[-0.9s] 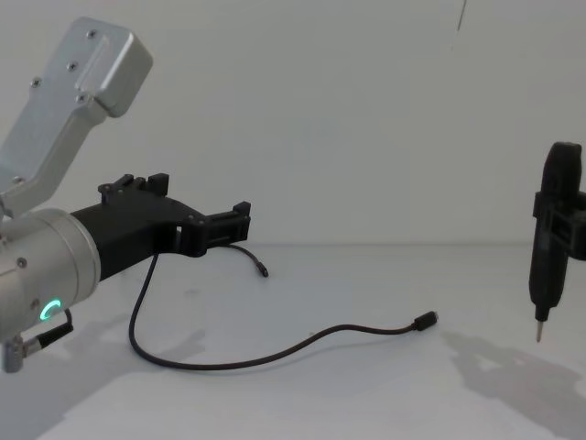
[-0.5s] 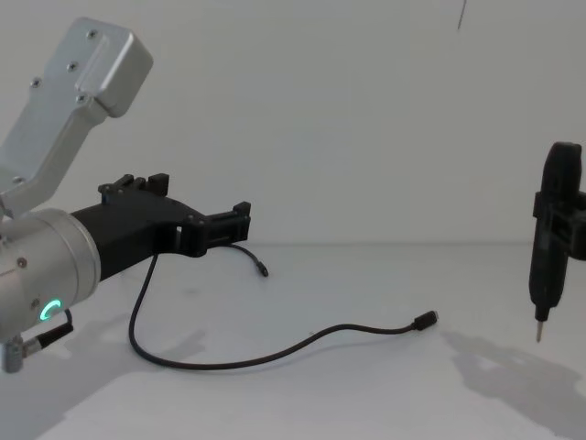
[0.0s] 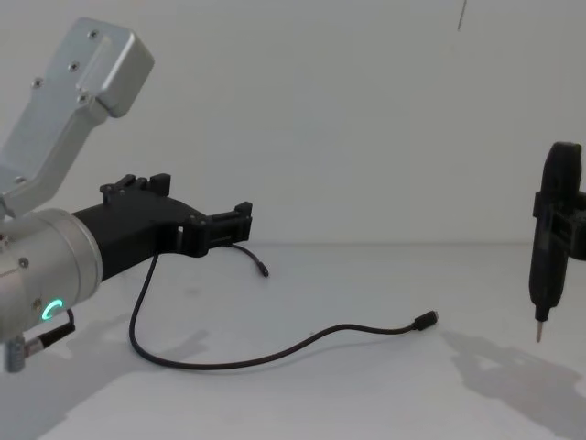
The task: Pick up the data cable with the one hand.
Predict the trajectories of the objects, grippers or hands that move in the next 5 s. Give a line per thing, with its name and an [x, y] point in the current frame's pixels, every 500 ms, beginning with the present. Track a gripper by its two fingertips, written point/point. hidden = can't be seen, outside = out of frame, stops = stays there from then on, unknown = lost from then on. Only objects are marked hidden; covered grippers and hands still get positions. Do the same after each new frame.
black data cable: [255, 323] [255, 323] [255, 323] [255, 323] [255, 323] [255, 323] [255, 323] [255, 323] [254, 322] [253, 321] [251, 300]
left gripper: [163, 182]/[245, 212] [225, 203]/[301, 232] [280, 216]/[350, 250] [322, 224]/[389, 263] [316, 232]/[378, 276] [298, 252]/[354, 302] [311, 278]/[363, 330] [320, 299]/[366, 346] [329, 313]/[358, 342] [339, 326]/[349, 336] [334, 298]/[339, 305]

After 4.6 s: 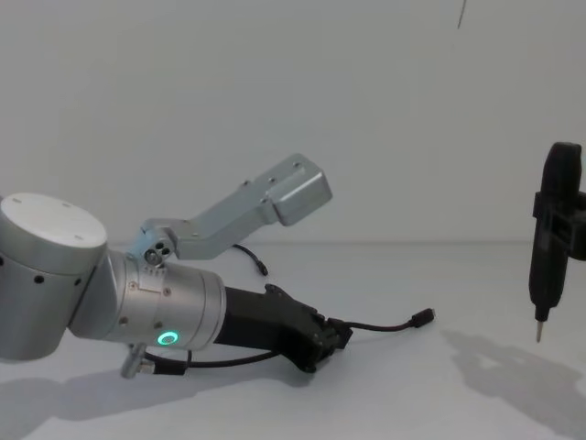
black data cable: [253, 321] [251, 295] [249, 269] [232, 280] [217, 290] [214, 297] stops
black voltage tester pen: [554, 230] [554, 230] [554, 230] [554, 230] [549, 222] [521, 188] [494, 178] [480, 170] [464, 163] [446, 174] [443, 176]
left gripper: [341, 329]/[347, 335] [333, 290]/[337, 297] [325, 250]/[327, 258] [299, 267]/[300, 275] [277, 282]/[277, 291] [273, 291]/[273, 301] stops
right gripper: [543, 209]/[546, 201] [543, 209]/[546, 201] [543, 209]/[546, 201] [543, 209]/[546, 201] [538, 201]/[541, 193] [510, 165]/[517, 160] [483, 154]/[491, 150] [471, 146]/[477, 142] [460, 136]/[464, 132] [442, 146]/[447, 142] [439, 148]/[444, 144]

